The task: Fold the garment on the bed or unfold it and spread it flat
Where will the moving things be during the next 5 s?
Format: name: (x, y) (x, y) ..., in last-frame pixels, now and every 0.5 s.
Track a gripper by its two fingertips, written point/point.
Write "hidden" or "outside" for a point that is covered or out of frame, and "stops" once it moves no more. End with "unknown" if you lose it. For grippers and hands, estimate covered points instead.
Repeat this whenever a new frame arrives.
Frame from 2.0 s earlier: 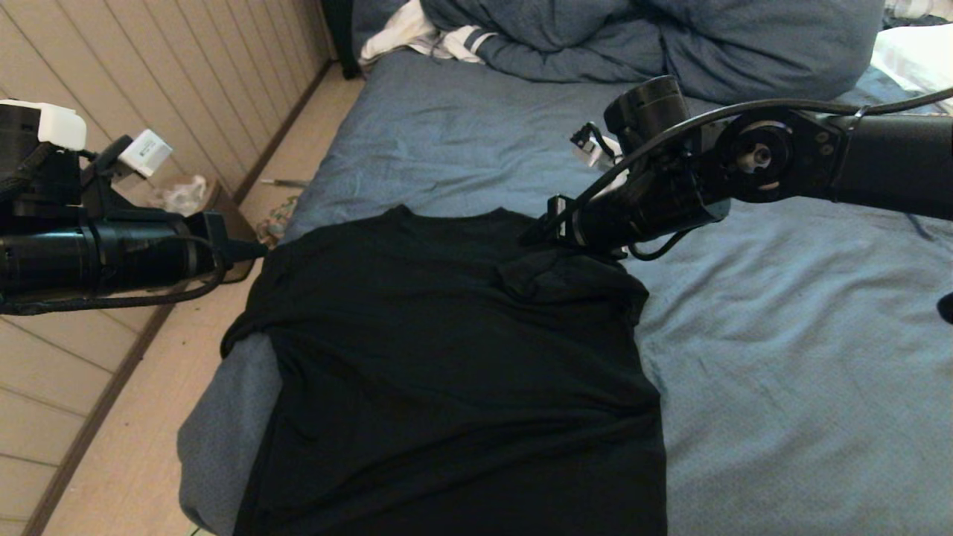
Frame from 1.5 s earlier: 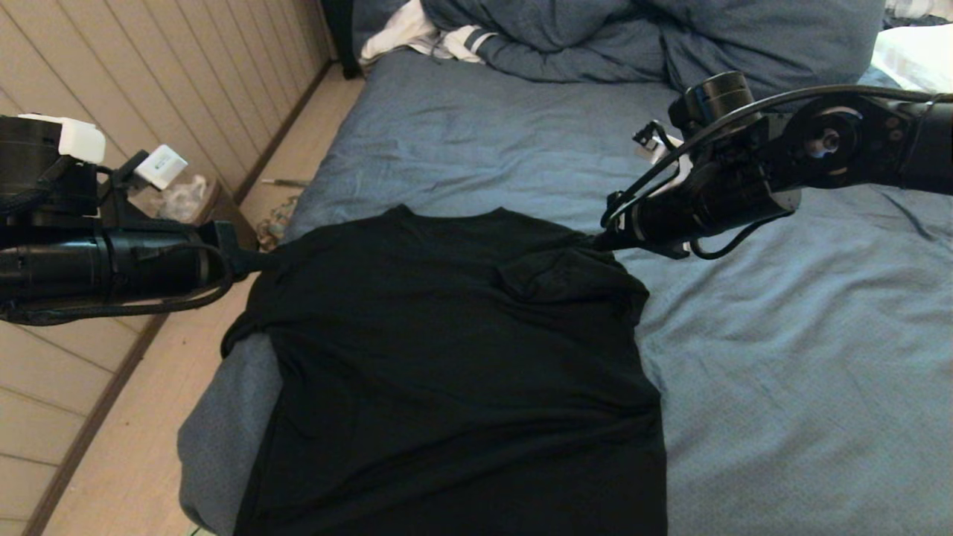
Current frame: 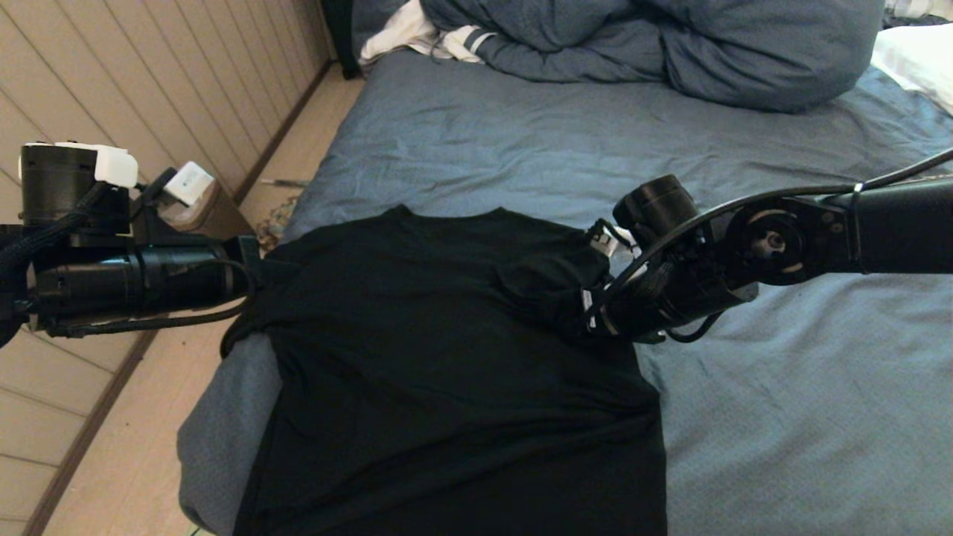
robot's left gripper: (295, 272)/(295, 272) (297, 275)/(298, 275) (301, 277)/(301, 276) (300, 274)/(301, 273) (301, 276)/(302, 276) (302, 279)/(303, 279) (307, 283)/(308, 282) stops
robot's right gripper: (570, 336)/(571, 337) (577, 360)/(579, 359) (573, 311)/(574, 311) (531, 262)/(547, 262) (491, 277)/(534, 272) (492, 280)/(523, 273) (507, 272)/(509, 272) (515, 234)/(517, 234) (513, 210)/(515, 210) (533, 186)/(535, 186) (522, 204)/(539, 204)

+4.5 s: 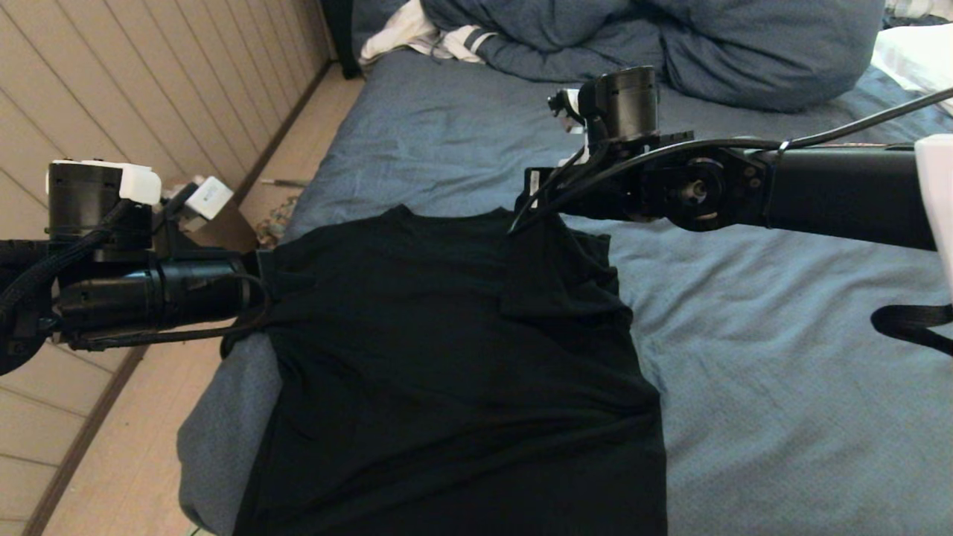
robot's left gripper: (310, 284)/(310, 283) (310, 284)/(310, 284) (314, 280)/(315, 280) (406, 272)/(407, 272) (537, 303)/(538, 303) (584, 362)/(586, 362) (580, 322)/(581, 322) (563, 290)/(564, 290) (548, 301)/(548, 301) (527, 312)/(528, 312) (521, 313)/(522, 313)
robot's right gripper: (531, 186)/(533, 186) (524, 204)/(538, 203) (516, 196)/(563, 195) (620, 235)/(625, 236) (612, 269)/(614, 269) (588, 273)/(590, 273) (582, 273)/(584, 273) (583, 271)/(585, 272) (590, 259)/(592, 259) (585, 246)/(587, 247) (598, 251)/(599, 251)

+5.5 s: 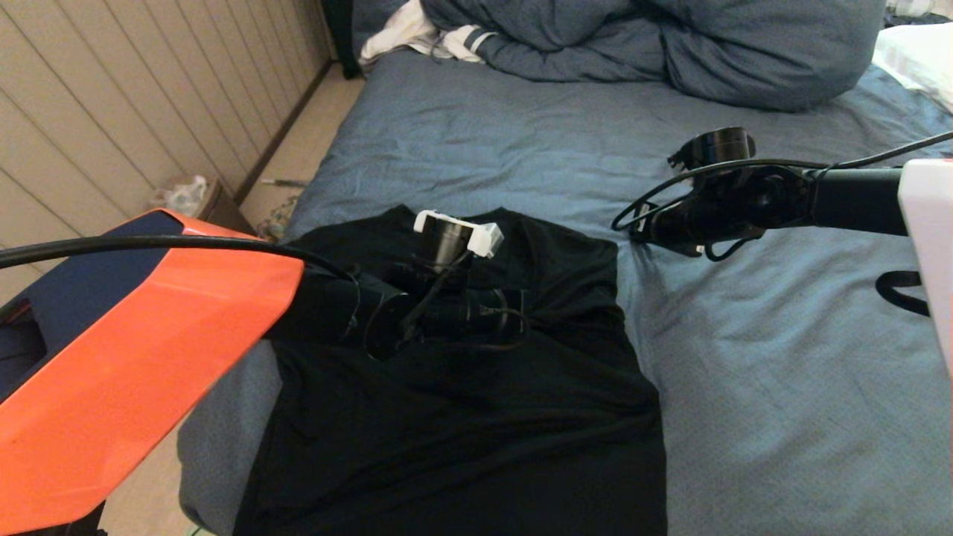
robot's left gripper: (526, 311)/(527, 311) (529, 301)/(530, 301) (529, 301)/(530, 301) (529, 305)/(530, 305) (527, 307)/(528, 307) (516, 293)/(517, 293) (511, 270)/(512, 270) (554, 251)/(555, 251) (555, 288)/(556, 288) (519, 276)/(520, 276) (513, 269)/(514, 269)
robot's right gripper: (634, 237)/(635, 238) (611, 215)/(613, 216) (562, 256)/(564, 256) (567, 301)/(569, 301) (603, 309)/(605, 309) (631, 340)/(633, 340) (654, 310)/(656, 311) (620, 285)/(622, 286) (594, 320)/(596, 321) (608, 357)/(610, 358) (649, 369)/(651, 369)

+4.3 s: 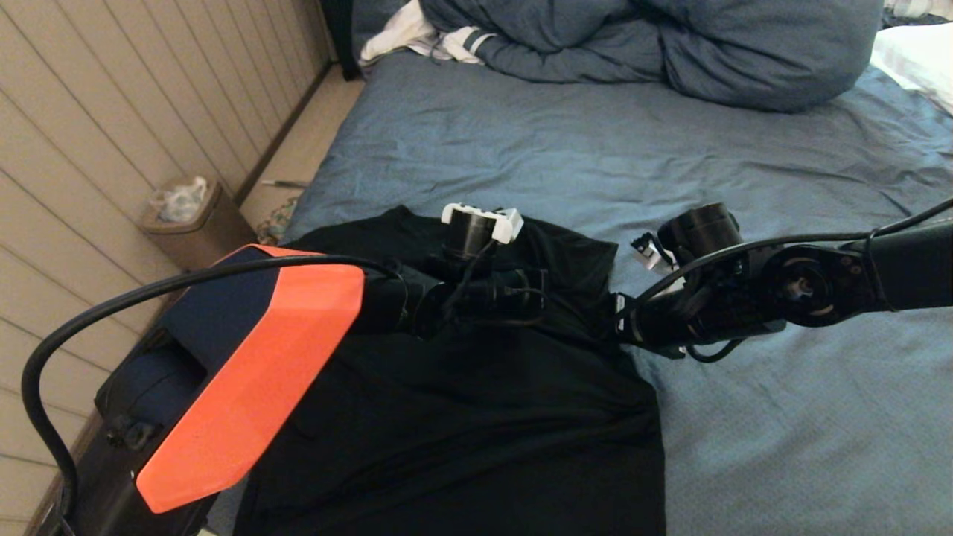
robot's left gripper: (534, 284)/(535, 284) (516, 272)/(517, 272) (505, 262)/(506, 262) (520, 239)/(521, 239) (433, 227)/(434, 226) (256, 244)/(256, 244) (228, 284)/(235, 279) (210, 317)/(241, 296) (223, 337)/(263, 312) (242, 330)/(262, 317) (243, 294)/(244, 294)
robot's right gripper: (594, 341)/(596, 341) (631, 366)/(633, 366) (659, 371)/(661, 372) (676, 353)/(678, 354) (698, 314)/(700, 315) (712, 262)/(713, 263) (711, 234)/(713, 235) (706, 230)/(708, 231) stops

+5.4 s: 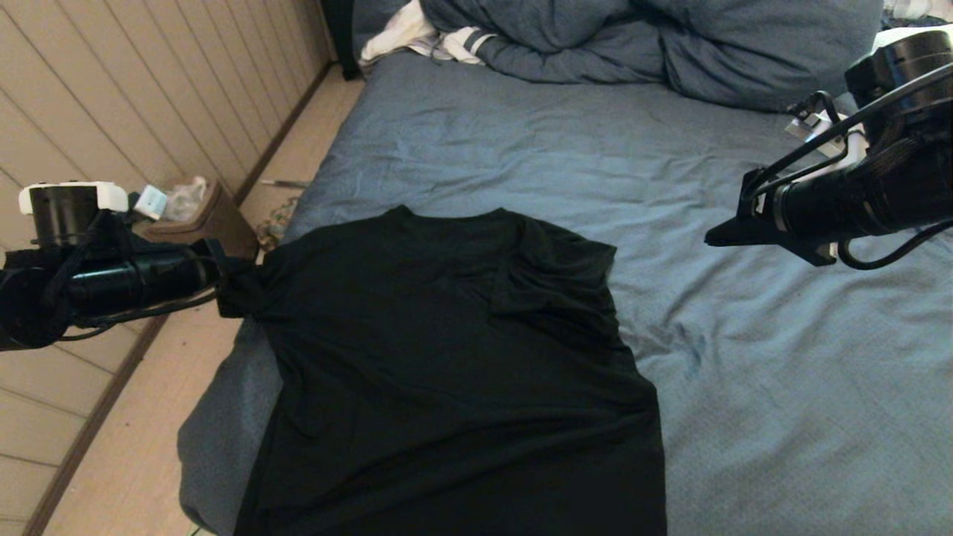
robot's left gripper: (246, 266)/(247, 266) (314, 252)/(315, 251) (375, 298)/(376, 298) (380, 299)/(407, 300) (324, 230)/(380, 225) (305, 269)/(366, 264) (332, 275)/(340, 274) (331, 261)/(332, 261) (344, 230)/(346, 230) (401, 258)/(402, 258) (455, 264)/(457, 264)
robot's right gripper: (706, 239)/(708, 240) (700, 233)/(702, 234) (672, 251)/(673, 252) (655, 266)/(657, 267) (654, 292)/(656, 293) (656, 304)/(658, 305) stops

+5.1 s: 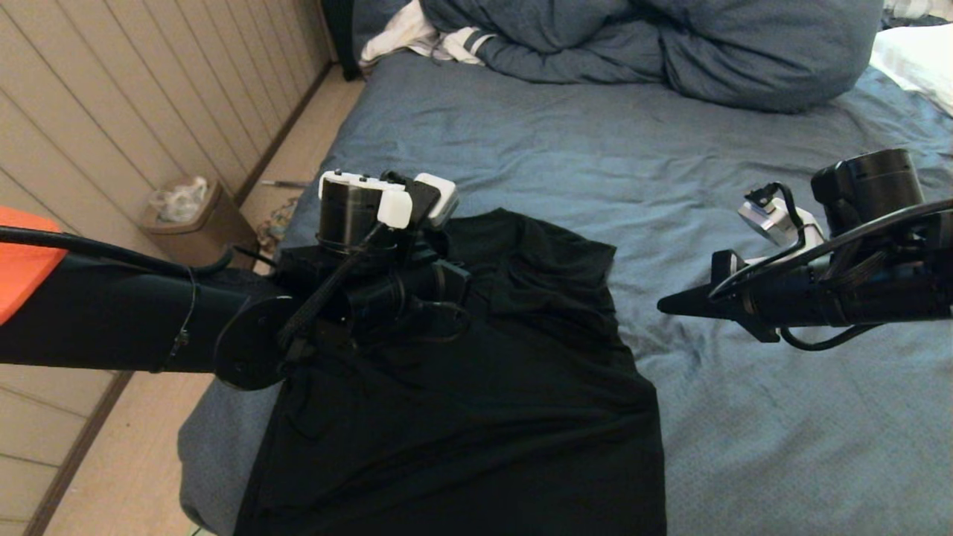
robot's left gripper: (456, 265)/(457, 265) (439, 256)/(474, 271) (378, 226)/(438, 241) (353, 238)/(417, 251) (344, 246)/(405, 256) (352, 249)/(376, 253) (327, 236)/(327, 236) (318, 229)/(319, 229) (298, 221)/(331, 224) (290, 201)/(338, 203) (347, 225)/(348, 225)

